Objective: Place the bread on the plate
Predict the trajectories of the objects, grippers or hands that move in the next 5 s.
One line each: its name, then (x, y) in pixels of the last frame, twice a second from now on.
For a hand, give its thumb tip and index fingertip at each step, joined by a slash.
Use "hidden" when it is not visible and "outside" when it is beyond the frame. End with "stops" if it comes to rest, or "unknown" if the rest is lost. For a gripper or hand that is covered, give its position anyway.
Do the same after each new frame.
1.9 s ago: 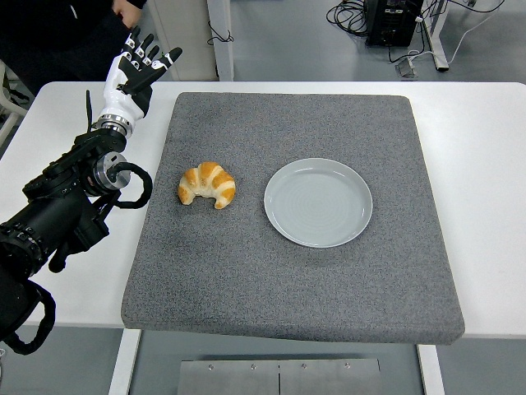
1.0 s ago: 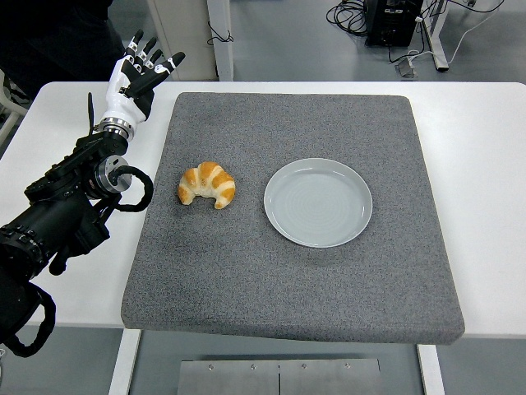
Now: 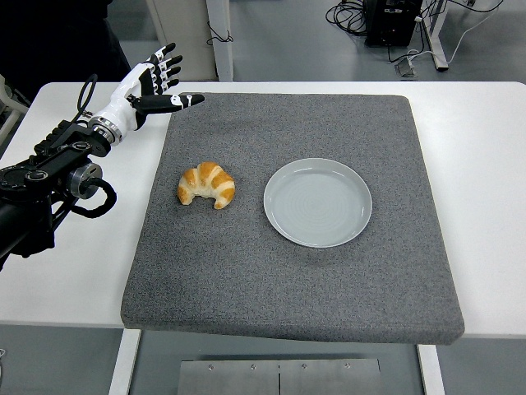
golden croissant: (206, 184) (206, 184) (206, 184) (206, 184) (206, 184) (207, 183) (210, 179) (211, 153) (223, 107) (265, 85) (314, 92)
white and black robot hand: (203, 98)/(173, 45) (217, 126)/(206, 57) (214, 163)/(223, 91) (210, 185)/(232, 115) (214, 202)/(237, 139) (215, 202)/(241, 146) (221, 195)/(243, 163) (222, 168)/(241, 142) (235, 123)/(255, 94) (276, 102)/(300, 72) (325, 110)/(354, 80)

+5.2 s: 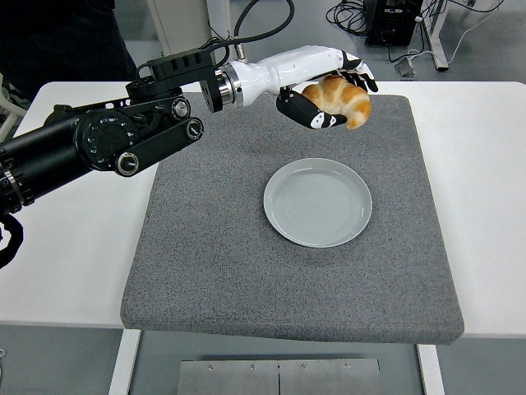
golden croissant: (335, 101) (347, 130) (338, 159) (329, 178) (319, 192) (311, 200) stops
white and black robot hand: (345, 119)/(376, 90) (357, 149)/(388, 122) (348, 176)/(377, 152) (338, 193)/(366, 169) (328, 206)/(356, 184) (321, 213)/(347, 192) (320, 217)/(348, 194) (320, 218)/(352, 179) (319, 208)/(350, 137) (316, 144)/(320, 61) (287, 85)/(256, 12)

